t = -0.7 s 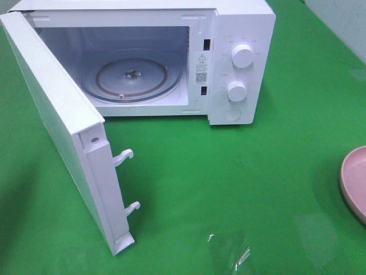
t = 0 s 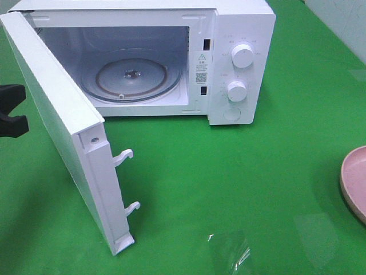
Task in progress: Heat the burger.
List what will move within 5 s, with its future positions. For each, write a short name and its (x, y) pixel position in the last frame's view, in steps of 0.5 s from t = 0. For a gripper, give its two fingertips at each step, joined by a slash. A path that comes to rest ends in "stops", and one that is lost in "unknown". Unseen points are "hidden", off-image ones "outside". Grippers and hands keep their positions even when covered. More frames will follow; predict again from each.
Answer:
white microwave door: (65, 121) (87, 109) (102, 98) (107, 88) (112, 77) (116, 71) stops
black robot gripper: (25, 92)/(27, 125) (58, 94)/(63, 124) (91, 91)/(98, 119) (123, 81)/(133, 106) (155, 71)/(168, 93) (177, 69)/(191, 87) (187, 99)/(194, 118) (177, 150)/(169, 180) (105, 143)/(97, 186) (43, 104)/(42, 152) outside

